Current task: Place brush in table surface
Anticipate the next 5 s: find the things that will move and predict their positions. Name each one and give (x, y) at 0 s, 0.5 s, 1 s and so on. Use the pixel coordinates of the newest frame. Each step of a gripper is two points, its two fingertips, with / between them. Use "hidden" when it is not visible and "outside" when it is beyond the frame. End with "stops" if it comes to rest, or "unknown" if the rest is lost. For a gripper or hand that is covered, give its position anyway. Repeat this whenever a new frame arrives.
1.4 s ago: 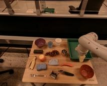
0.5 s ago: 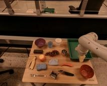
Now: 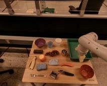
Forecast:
robot's right gripper: (81, 61)/(76, 50) (81, 61)/(76, 50) (81, 61)/(76, 50) (81, 61)/(76, 50) (81, 61)/(76, 50) (78, 63)/(73, 52) (75, 65)/(69, 54) (73, 66)/(66, 55) (71, 68)/(64, 57) (70, 72)/(63, 61) (69, 73)/(62, 62)

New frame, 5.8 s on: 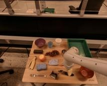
black-handled roller brush: (61, 74) (61, 74) (61, 74) (61, 74) (61, 74) (61, 74) (61, 74) (62, 76) (61, 76) (60, 75) (62, 72)
robot's right gripper: (69, 75)/(62, 64) (69, 75)/(62, 65) (69, 78)/(62, 67) (68, 80)/(61, 69) (65, 77)/(60, 66) (64, 74)/(61, 68) (65, 77)/(61, 68) (64, 75)/(62, 72) (62, 75)/(61, 74) (60, 73)/(60, 72) (63, 70)/(63, 69)

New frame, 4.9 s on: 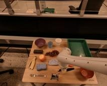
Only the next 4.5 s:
black-handled roller brush: (61, 72) (62, 73) (61, 74) (61, 74) (61, 74) (61, 72) (61, 72) (61, 73) (61, 75) (62, 76)
robot's right gripper: (62, 71)/(62, 70) (64, 70)/(64, 69) (62, 72)/(62, 71) (62, 72)/(61, 71) (62, 71)/(62, 70) (62, 71)/(61, 68) (63, 73)/(59, 64) (64, 75)/(59, 63) stops

